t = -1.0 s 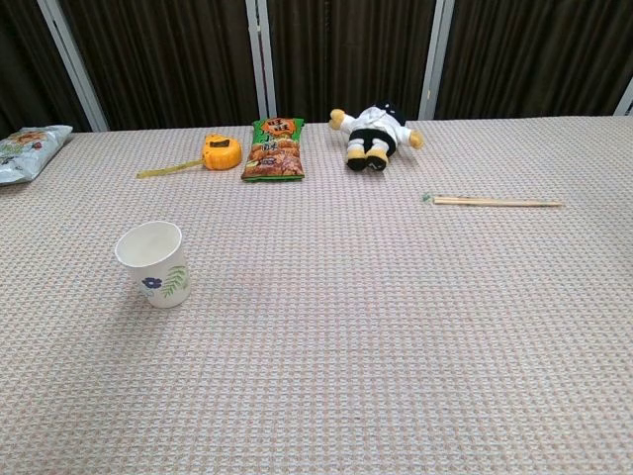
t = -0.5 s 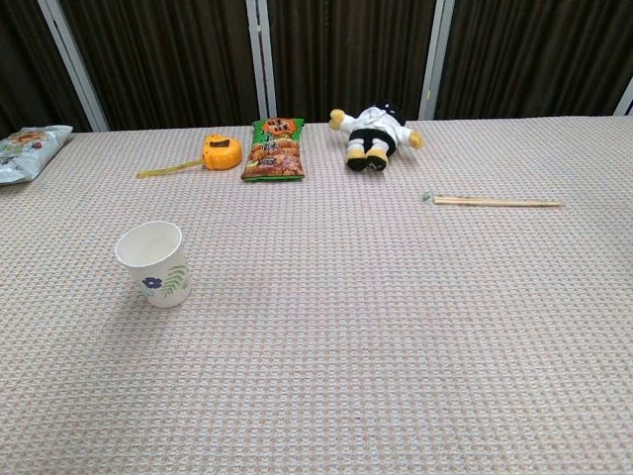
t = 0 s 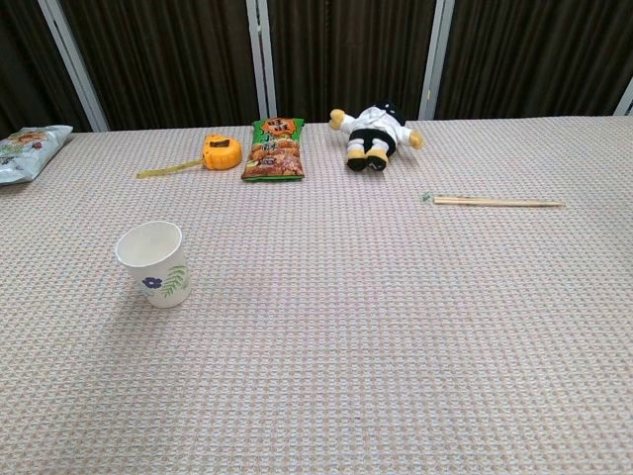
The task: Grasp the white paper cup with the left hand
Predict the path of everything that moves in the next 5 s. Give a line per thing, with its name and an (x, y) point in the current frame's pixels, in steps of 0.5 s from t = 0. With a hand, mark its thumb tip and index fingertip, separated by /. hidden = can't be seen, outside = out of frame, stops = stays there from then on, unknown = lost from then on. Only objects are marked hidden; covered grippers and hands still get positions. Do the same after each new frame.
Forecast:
white paper cup: (155, 264) (155, 264) (155, 264) (160, 265) (185, 269) (154, 273) (147, 274) (152, 272) (177, 264) (208, 254) (179, 278)
left robot hand: outside (52, 248)/(95, 152) (128, 269)/(167, 191) (155, 282)/(175, 228) (179, 281)/(185, 231) (141, 297)/(158, 242) (135, 302)/(167, 226) (163, 302)/(187, 244) (197, 285)/(204, 234) (228, 265)/(224, 216) (184, 290)/(183, 236)

